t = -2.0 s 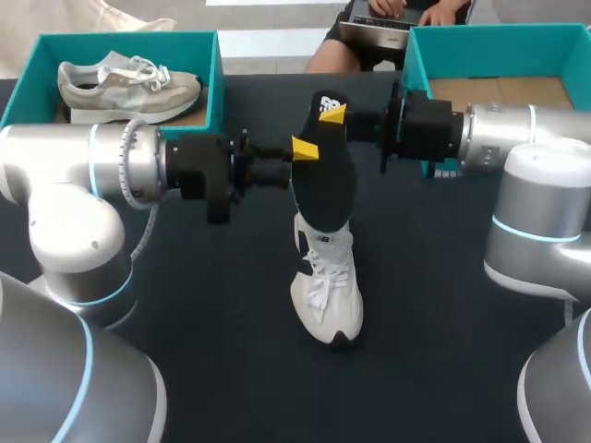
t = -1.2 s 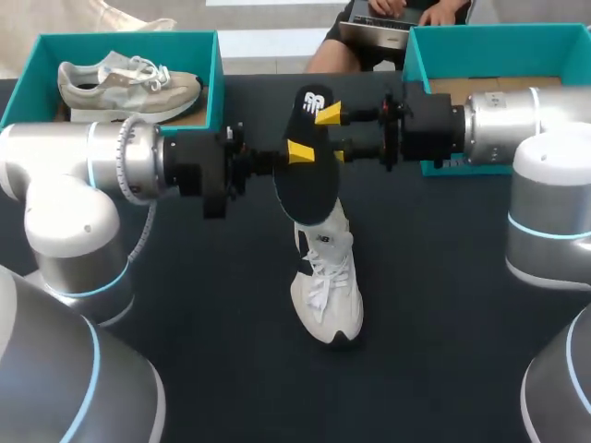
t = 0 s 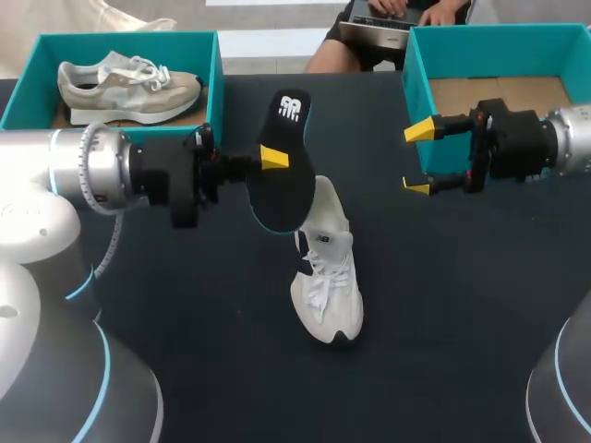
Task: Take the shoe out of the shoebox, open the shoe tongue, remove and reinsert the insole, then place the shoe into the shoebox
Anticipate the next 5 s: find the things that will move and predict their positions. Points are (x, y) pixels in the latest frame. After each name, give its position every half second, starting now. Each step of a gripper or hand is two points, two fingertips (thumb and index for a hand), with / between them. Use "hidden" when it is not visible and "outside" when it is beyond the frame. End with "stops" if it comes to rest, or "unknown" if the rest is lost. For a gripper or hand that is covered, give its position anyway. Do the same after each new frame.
black and blue insole: (282, 165) (282, 168) (281, 163) (279, 152) (284, 153) (282, 166) (287, 199) (306, 201) stops
robot's left gripper: (287, 166)/(287, 169) (292, 168)/(291, 172) (284, 166)/(284, 170) (282, 156)/(281, 159) (288, 155)/(287, 157) (285, 157)/(285, 157) (290, 182)/(290, 181) (307, 183)/(307, 181) (309, 175)/(309, 173) stops
robot's right gripper: (404, 144)/(403, 185) (404, 144)/(404, 185) (405, 144)/(404, 185) (405, 144)/(404, 185) (405, 144)/(404, 185) (405, 144)/(404, 185) (405, 144)/(404, 185) (401, 147)/(403, 187) (359, 139)/(384, 175) (336, 126)/(380, 153) (317, 127)/(371, 147)

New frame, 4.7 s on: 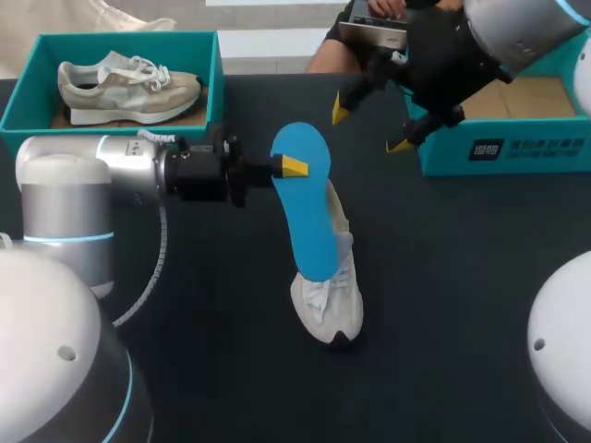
robot's right gripper: (335, 125)/(383, 150) (307, 130)/(366, 145) (299, 135)/(363, 132) (289, 145)/(352, 135) (290, 141)/(353, 133) (302, 124)/(365, 127) (329, 135)/(384, 150) (339, 136)/(383, 157) (353, 153)/(382, 175) (374, 158)/(384, 185) (373, 163)/(380, 189)

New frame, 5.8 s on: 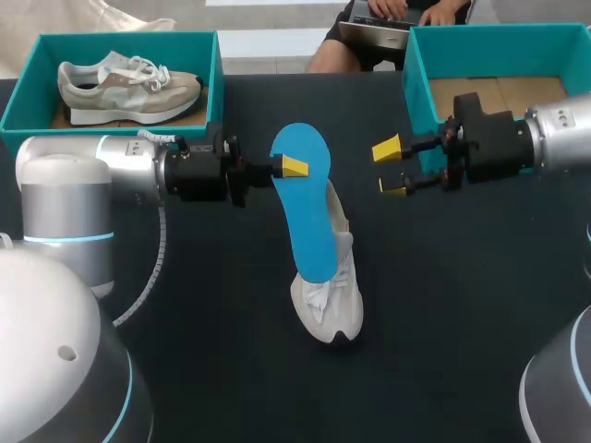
black and blue insole: (307, 198) (303, 182) (299, 165) (293, 141) (289, 117) (291, 103) (291, 109) (292, 121) (296, 135) (302, 149) (308, 164)
robot's left gripper: (307, 177)/(307, 174) (307, 177)/(307, 174) (308, 172)/(307, 170) (295, 129)/(295, 128) (292, 119)/(292, 120) (294, 115)/(295, 117) (296, 118)/(297, 122) (298, 126)/(298, 130) (303, 151)/(303, 154) (299, 162)/(299, 165) (309, 170)/(309, 172)
robot's right gripper: (373, 162)/(379, 188) (381, 174)/(385, 200) (380, 173)/(385, 199) (380, 172)/(385, 199) (380, 173)/(385, 199) (380, 172)/(385, 199) (380, 172)/(384, 199) (380, 172)/(385, 199) (380, 172)/(385, 199) (380, 172)/(385, 199) (372, 173)/(375, 199)

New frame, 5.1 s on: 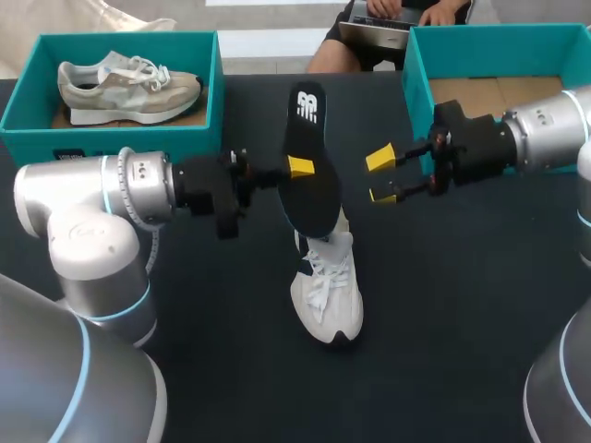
black and blue insole: (309, 167) (326, 163) (341, 159) (349, 159) (350, 162) (353, 154) (359, 130) (356, 121) (346, 118) (331, 120) (315, 126)
robot's left gripper: (313, 173)/(312, 175) (329, 172)/(329, 173) (348, 165)/(347, 167) (353, 165)/(353, 167) (352, 168)/(352, 170) (345, 154)/(344, 175) (300, 126)/(300, 179) (279, 145)/(276, 199) (276, 165)/(267, 216) (273, 197)/(266, 244) (277, 200)/(274, 246)
robot's right gripper: (367, 172)/(370, 198) (350, 179)/(351, 191) (344, 181)/(345, 191) (346, 183)/(346, 189) (347, 186)/(347, 188) (350, 188)/(350, 189) (363, 169)/(363, 169) (354, 162)/(354, 161) (351, 164)/(351, 163) (331, 158)/(331, 157) (312, 169)/(311, 168)

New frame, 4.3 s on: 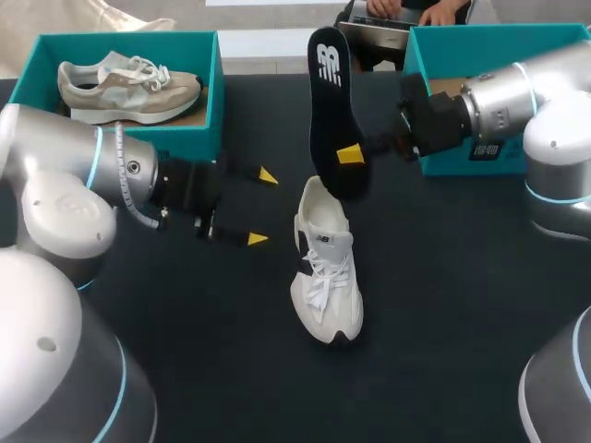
black and blue insole: (337, 118) (322, 124) (309, 131) (310, 141) (312, 150) (313, 163) (314, 173) (315, 182) (316, 187) stops
robot's left gripper: (274, 189)/(265, 238) (273, 200)/(270, 246) (281, 197)/(279, 243) (286, 197)/(285, 242) (293, 191)/(292, 236) stops
robot's right gripper: (339, 162)/(339, 161) (318, 164)/(317, 163) (311, 168)/(311, 167) (310, 181)/(310, 181) (311, 188)/(311, 187) (313, 205)/(313, 204) (313, 221)/(313, 220) (315, 214)/(315, 213) (317, 227)/(317, 227) (315, 222)/(316, 220) (320, 210)/(320, 210)

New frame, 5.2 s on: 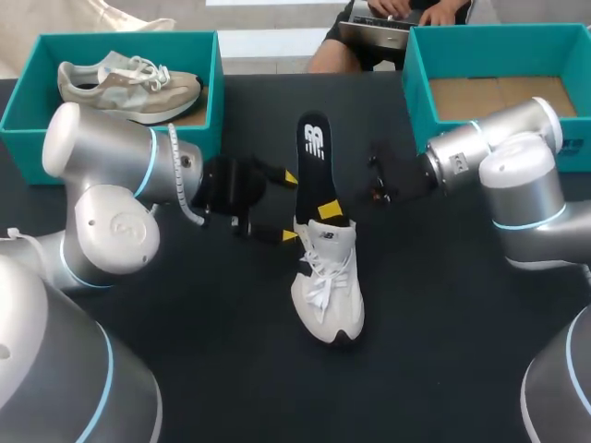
black and blue insole: (318, 194) (319, 204) (319, 210) (319, 216) (321, 218) (323, 227) (323, 235) (323, 241) (322, 252) (323, 253) (323, 261)
hand on the left: (409, 6)/(405, 16) (409, 6)/(405, 16) (408, 6)/(404, 16) (407, 6)/(402, 16) (406, 6)/(401, 16) (405, 6)/(399, 15) stops
robot's right gripper: (320, 218)/(320, 217) (317, 231)/(317, 230) (320, 208)/(321, 206) (319, 225)/(319, 224) (318, 222)/(319, 221) (321, 214)/(321, 214) (318, 228)/(319, 227) (323, 212)/(323, 211) (318, 231)/(318, 231) (321, 211)/(323, 210) (320, 222)/(320, 222)

